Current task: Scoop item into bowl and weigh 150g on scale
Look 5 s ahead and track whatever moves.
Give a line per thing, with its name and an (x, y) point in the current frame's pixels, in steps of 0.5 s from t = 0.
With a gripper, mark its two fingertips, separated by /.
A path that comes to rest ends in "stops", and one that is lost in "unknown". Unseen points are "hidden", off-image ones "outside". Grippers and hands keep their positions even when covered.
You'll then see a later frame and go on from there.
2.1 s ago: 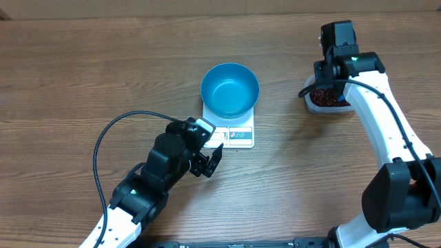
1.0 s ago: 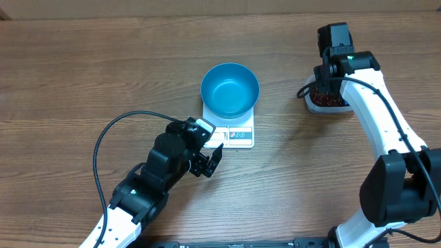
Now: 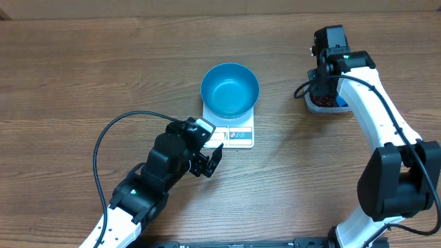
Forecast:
robot's left gripper: (191, 125)/(221, 145) (191, 125)/(221, 145) (191, 125)/(221, 145) (191, 125)/(221, 145) (191, 125)/(221, 145) (191, 125)/(221, 145) (191, 125)/(221, 145) (191, 125)/(221, 145) (191, 125)/(221, 145) (188, 133)/(218, 153) (189, 134)/(218, 154)
robot's right gripper: (329, 83)/(329, 83) (327, 84)/(327, 84) (329, 84)/(329, 84) (327, 85)/(327, 85) (328, 86)/(328, 86) (330, 88)/(330, 88) (330, 89)/(330, 89) (336, 92)/(336, 92) (339, 96)/(339, 96) stops

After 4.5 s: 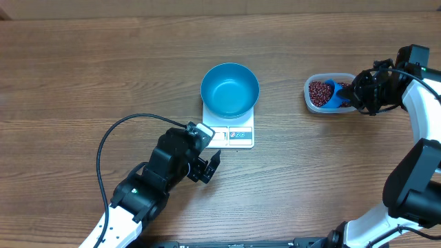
blue measuring scoop: (336, 94) (336, 94) (336, 94) (336, 94) (336, 94) (336, 94) (336, 94) (338, 95) (346, 94) (344, 93) (342, 91)
robot's right gripper: (339, 96)/(339, 97) (339, 96)/(339, 96) (338, 96)/(338, 96) (338, 97)/(338, 97) (338, 97)/(338, 97) (337, 97)/(337, 97) (337, 96)/(337, 96) (349, 97)/(349, 97) (358, 98)/(358, 98) (356, 96)/(356, 96) (355, 93)/(355, 93)

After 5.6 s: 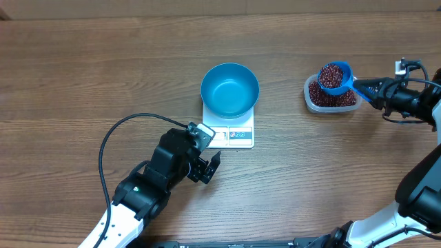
blue measuring scoop: (340, 80) (329, 75) (311, 72) (280, 68) (275, 70) (274, 70) (259, 74) (247, 78) (251, 85) (248, 88) (243, 88)
robot's left gripper: (189, 134)/(218, 154) (189, 134)/(218, 154) (189, 134)/(218, 154) (189, 134)/(218, 154) (189, 131)/(219, 151) (191, 126)/(221, 146) stops
robot's right gripper: (354, 85)/(354, 85) (354, 79)/(354, 79) (324, 79)/(324, 79) (299, 72)/(299, 72) (294, 73)/(294, 73) (294, 72)/(294, 72) (270, 78)/(270, 78) (259, 75)/(259, 75) (257, 87)/(257, 87) (254, 87)/(254, 87) (248, 81)/(248, 81)

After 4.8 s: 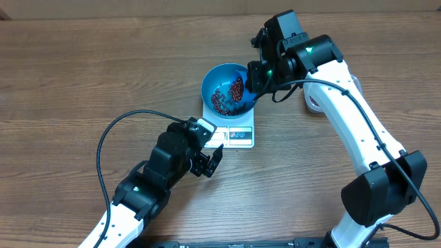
blue measuring scoop: (244, 87) (242, 89) (241, 89) (239, 87) hidden (236, 77) hidden hidden (327, 98) stops
robot's right gripper: (250, 85)/(250, 85) (247, 81)/(247, 81) (242, 85)/(242, 85) (242, 83)/(242, 83) (242, 82)/(242, 82) (241, 83)/(241, 83) (321, 66)/(321, 66) (339, 82)/(339, 82) (331, 94)/(331, 94) (324, 100)/(324, 100) (321, 99)/(321, 99)

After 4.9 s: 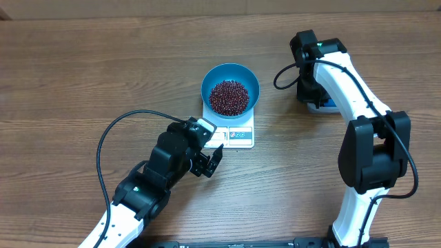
blue measuring scoop: (327, 98) (333, 95) (331, 94) (329, 92) (332, 93) (338, 92) (325, 88) (308, 82) (290, 77) (274, 76) (258, 77)
robot's right gripper: (321, 100)/(321, 100) (327, 93)/(327, 93) (333, 96)/(333, 96) (325, 97)/(325, 97) (334, 97)/(334, 97) (343, 96)/(343, 96) (349, 95)/(349, 95) (348, 88)/(348, 88) (309, 80)/(309, 80) (272, 85)/(272, 85) (259, 87)/(259, 87)

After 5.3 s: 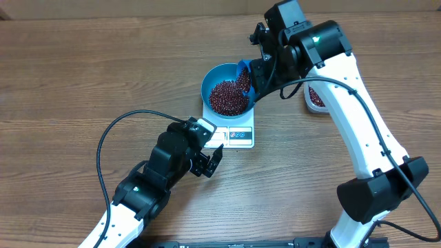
blue measuring scoop: (249, 77) (252, 71) (245, 72) hidden hidden hidden hidden (335, 88) (332, 96) (329, 99) (326, 99)
robot's right gripper: (256, 84)/(256, 84) (257, 80)/(257, 80) (251, 82)/(251, 82) (248, 81)/(248, 81) (249, 79)/(249, 79) (274, 68)/(274, 68) (334, 73)/(334, 73) (330, 83)/(330, 83) (327, 93)/(327, 93) (321, 96)/(321, 96) (316, 95)/(316, 95)

